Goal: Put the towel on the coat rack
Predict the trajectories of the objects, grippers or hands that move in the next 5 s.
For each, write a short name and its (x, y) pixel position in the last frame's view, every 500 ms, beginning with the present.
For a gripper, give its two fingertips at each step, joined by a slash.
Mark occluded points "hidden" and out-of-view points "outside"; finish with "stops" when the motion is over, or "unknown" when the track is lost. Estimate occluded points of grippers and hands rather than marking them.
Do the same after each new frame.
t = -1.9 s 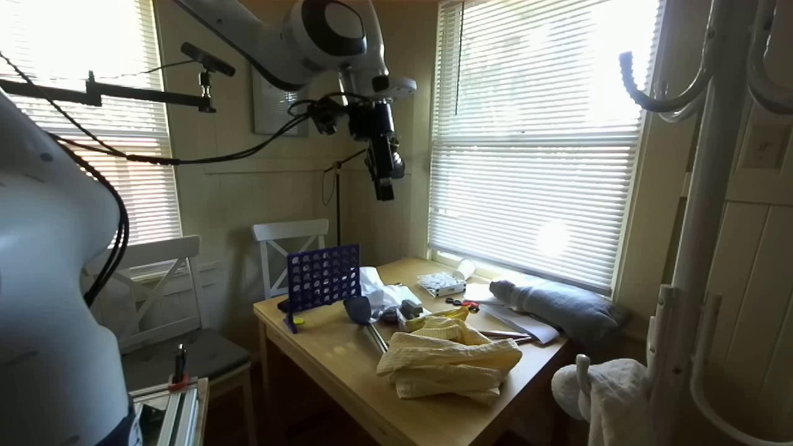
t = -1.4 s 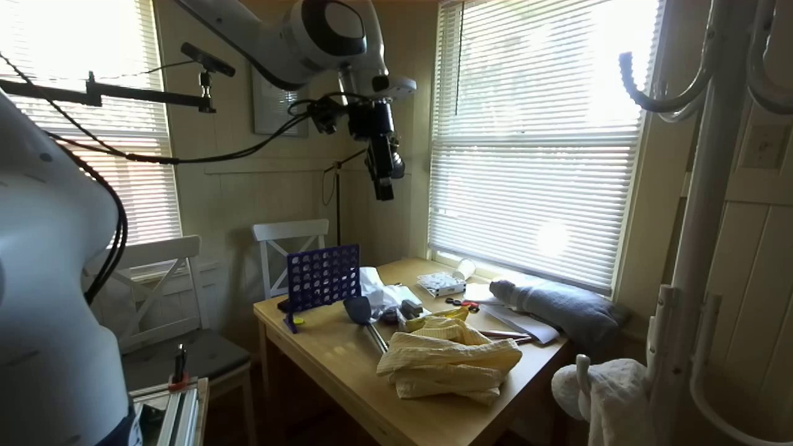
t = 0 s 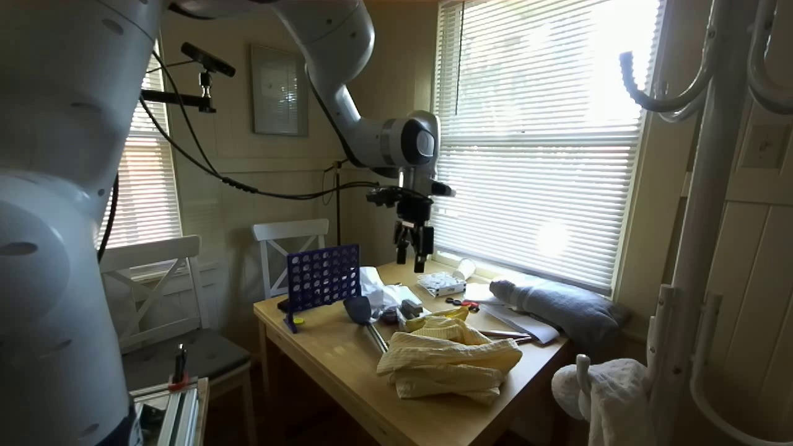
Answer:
yellow striped cloth: (449, 359) (449, 359) (449, 359) (449, 359) (449, 359) (449, 359) (449, 359) (450, 358) (454, 358) (461, 350) (462, 347)
gripper: (420, 271)/(403, 264) (419, 280)/(403, 272) (406, 305)/(395, 294) (399, 326)/(395, 313) (404, 333)/(402, 322) (406, 339)/(404, 330) (406, 342)/(405, 337) (407, 337)/(407, 337) (427, 324)/(427, 324) (448, 295)/(448, 295) (443, 290)/(443, 290)

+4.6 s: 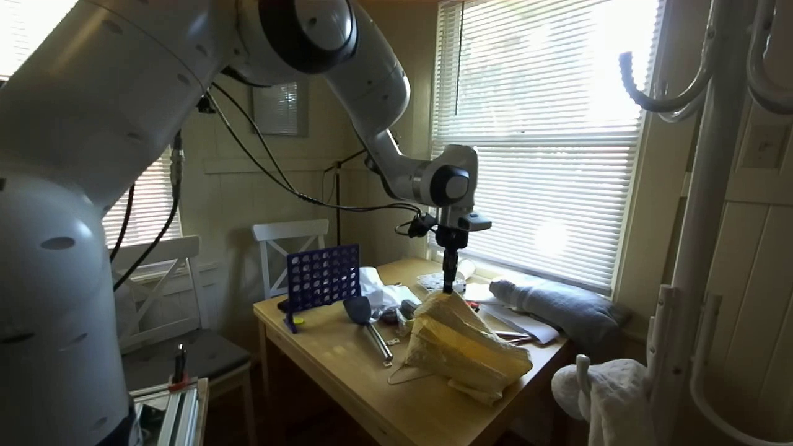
yellow striped cloth: (462, 348) (464, 346) (488, 330) (525, 336) (540, 325) (589, 286) (597, 263) (592, 257) (633, 242) (628, 243) (637, 242)
gripper: (448, 293)/(448, 292) (445, 290)/(445, 290) (501, 245)/(501, 245) (528, 211)/(528, 211) (543, 201)/(543, 201) (607, 140)/(608, 139) (601, 125)/(601, 125) (612, 112)/(612, 112) (645, 79)/(645, 79) (656, 81)/(656, 81) (676, 67)/(677, 67)

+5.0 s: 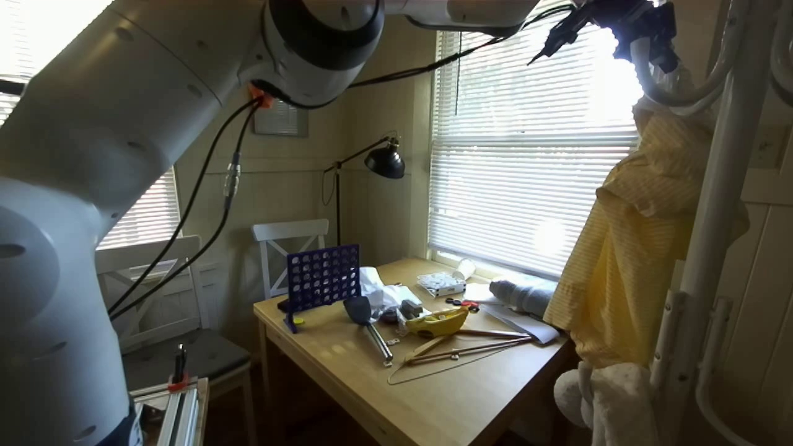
yellow striped cloth: (637, 242) (651, 232) (656, 222) (628, 220) (598, 230) (588, 234) (580, 236) (587, 228) (594, 220) (601, 212) (609, 208)
white coat rack: (712, 228) (696, 228) (691, 228) (666, 228) (640, 228) (631, 227) (622, 227) (625, 227) (627, 228) (631, 228) (638, 228)
white towel: (615, 409) (610, 403) (608, 402) (595, 397) (579, 392) (573, 390) (568, 388) (569, 388) (570, 389) (572, 389) (577, 391)
gripper: (676, 67)/(677, 67) (682, 63)/(683, 63) (649, 50)/(650, 50) (599, 77)/(599, 77) (584, 119)/(585, 119) (567, 161)/(568, 161) (562, 200)/(562, 201) (555, 226)/(555, 226) (539, 233)/(539, 233) (517, 250)/(517, 250) (497, 257)/(497, 257)

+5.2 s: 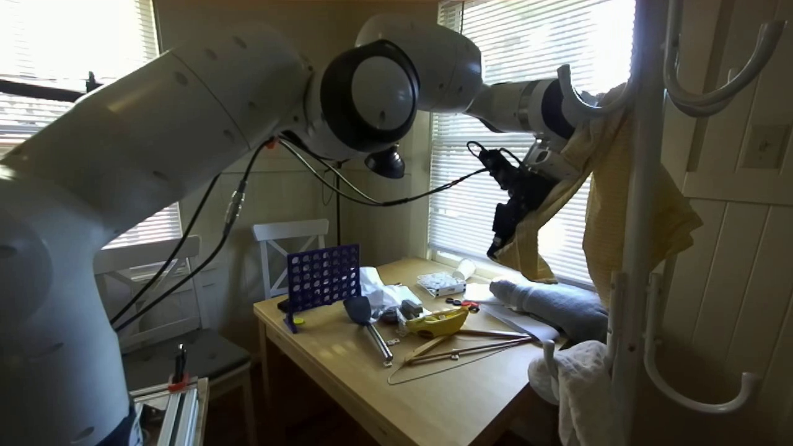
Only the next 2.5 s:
yellow striped cloth: (612, 206) (623, 207) (634, 208) (641, 207) (645, 206) (647, 206)
white coat rack: (641, 228) (653, 228) (665, 228) (675, 228) (682, 228) (686, 228)
white towel: (579, 391) (586, 394) (593, 397) (598, 399) stops
gripper: (493, 258)/(493, 258) (492, 259)/(492, 259) (501, 261)/(501, 262) (507, 264)/(508, 265) (499, 268)/(510, 277) (481, 245)/(493, 261)

